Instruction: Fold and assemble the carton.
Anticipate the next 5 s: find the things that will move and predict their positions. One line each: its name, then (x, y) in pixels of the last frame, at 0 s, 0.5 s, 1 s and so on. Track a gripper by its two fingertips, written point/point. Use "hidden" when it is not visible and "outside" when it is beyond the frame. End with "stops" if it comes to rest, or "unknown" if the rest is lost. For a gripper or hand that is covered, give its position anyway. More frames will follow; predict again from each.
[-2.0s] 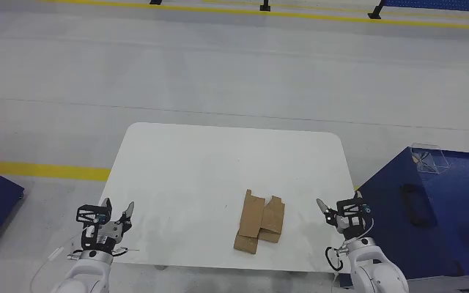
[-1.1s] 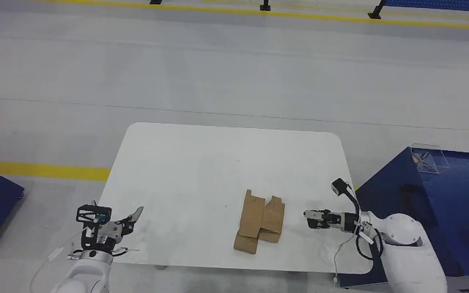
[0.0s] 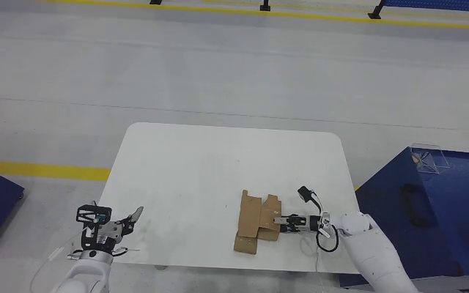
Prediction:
brown cardboard carton: (257, 221) (255, 222) (256, 190) (267, 179) (268, 177) (305, 162) (350, 143) (287, 117) (278, 167) (250, 182) (248, 182)
robot's right gripper: (273, 219)/(277, 224) (270, 217)/(270, 217) (271, 188)/(271, 189) (289, 175)/(289, 175) (291, 174)/(291, 173) (292, 178)/(291, 177) (341, 147)/(341, 147) (288, 138)/(288, 138) (308, 163)/(307, 163) (271, 186)/(271, 186) (302, 162)/(302, 162)

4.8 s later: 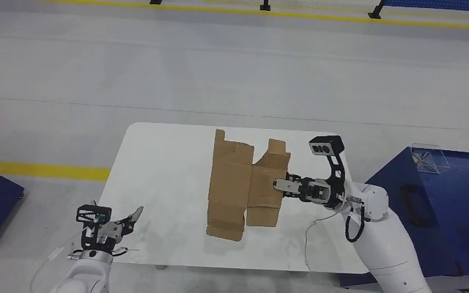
brown cardboard carton: (245, 185) (254, 179) (263, 173) (266, 175) (260, 189) (299, 197) (368, 200) (339, 191) (273, 179) (299, 191) (253, 211)
robot's right gripper: (274, 183)/(273, 183) (366, 148)/(366, 148) (328, 167)/(329, 166) (293, 193)/(293, 192) (317, 194)/(317, 193) (285, 227)/(285, 227) (319, 217)/(318, 217) (320, 170)/(320, 171) (289, 175)/(288, 175) (330, 200)/(329, 200) (277, 213)/(277, 213)

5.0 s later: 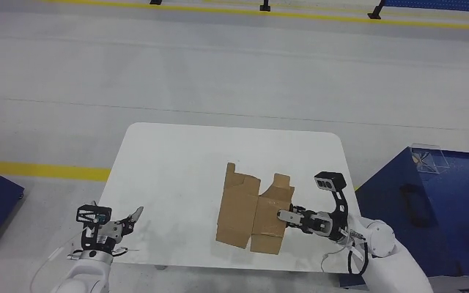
brown cardboard carton: (253, 211) (237, 227) (221, 244) (214, 251) (213, 251) (211, 207) (224, 207) (227, 206) (222, 205) (229, 226) (220, 253)
robot's left gripper: (96, 202)/(144, 208) (129, 203)/(153, 195) (184, 240)/(173, 233) (199, 250)/(195, 249) (197, 251)/(197, 250) (194, 212)/(194, 212) (211, 211)/(210, 211) (211, 210)/(210, 210) (203, 204)/(192, 203) (165, 193)/(119, 192) (217, 220)/(192, 215)
robot's right gripper: (277, 213)/(277, 213) (262, 226)/(261, 226) (243, 239)/(243, 239) (236, 244)/(236, 244) (245, 244)/(231, 244) (277, 227)/(247, 212) (270, 240)/(243, 221) (249, 239)/(235, 228) (239, 229)/(239, 229) (244, 231)/(244, 231) (237, 269)/(237, 269)

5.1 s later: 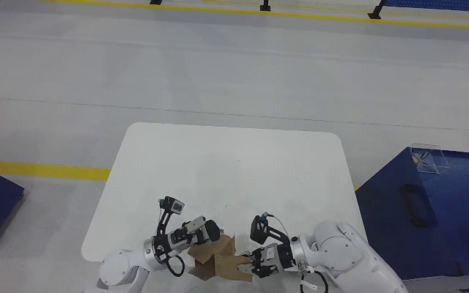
brown cardboard carton: (218, 258) (221, 257) (229, 242) (232, 235) (228, 242) (226, 245) (221, 244) (229, 233) (228, 205) (234, 207) (237, 212)
robot's left gripper: (220, 227)/(203, 218) (221, 230)/(210, 215) (199, 210)/(198, 211) (178, 225)/(205, 234) (188, 233)/(216, 243) (206, 235)/(218, 239) (214, 229)/(214, 229) (226, 228)/(226, 227) (232, 217)/(232, 216) (243, 222)/(243, 221) (246, 225)/(246, 225)
robot's right gripper: (237, 270)/(237, 269) (234, 265)/(234, 265) (242, 250)/(242, 249) (247, 241)/(247, 241) (241, 258)/(241, 257) (242, 256)/(242, 256) (243, 259)/(243, 255) (275, 237)/(270, 207) (277, 222)/(279, 194) (275, 210)/(289, 188) (253, 232)/(269, 207)

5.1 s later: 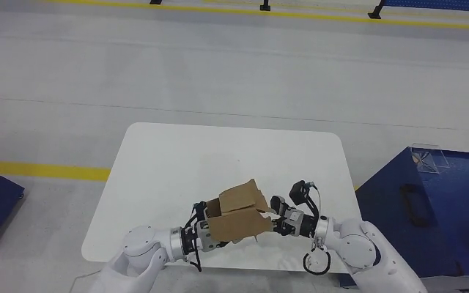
brown cardboard carton: (237, 212) (238, 213) (239, 215) (241, 216) (246, 224) (246, 223) (247, 223) (247, 226) (242, 220) (235, 210) (236, 214)
robot's left gripper: (247, 225)/(247, 225) (245, 223)/(245, 222) (245, 223)/(245, 223) (249, 228)/(249, 228) (252, 236)/(252, 235) (252, 233)/(252, 232) (253, 235)/(253, 234) (254, 237)/(254, 237) (250, 230)/(250, 230) (244, 219)/(244, 218) (246, 223)/(245, 223)
robot's right gripper: (256, 227)/(271, 202) (265, 231)/(277, 201) (270, 222)/(283, 198) (264, 215)/(281, 195) (260, 213)/(278, 193) (272, 213)/(286, 189) (260, 217)/(275, 194) (260, 220)/(273, 197) (276, 214)/(287, 192) (270, 219)/(287, 194) (258, 219)/(276, 194)

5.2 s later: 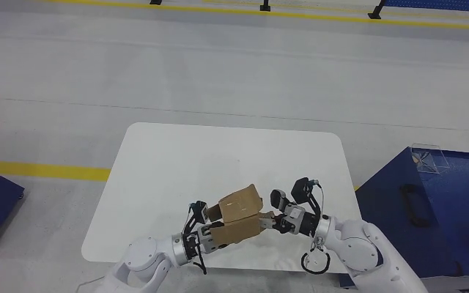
brown cardboard carton: (236, 216) (239, 215) (236, 212) (234, 209) (232, 208) (231, 206) (233, 209) (234, 212) (236, 215) stops
robot's left gripper: (246, 225)/(246, 224) (246, 224)/(246, 223) (244, 221)/(244, 220) (242, 218)/(242, 218) (244, 221)/(244, 220) (241, 216)/(241, 216) (242, 217)/(242, 217) (245, 222)/(245, 221) stops
robot's right gripper: (254, 223)/(271, 195) (266, 199)/(291, 176) (255, 202)/(284, 177) (247, 211)/(276, 183) (246, 213)/(275, 185) (272, 201)/(300, 181) (256, 222)/(278, 197) (260, 214)/(281, 188) (259, 211)/(281, 184) (254, 212)/(278, 184) (252, 210)/(276, 182)

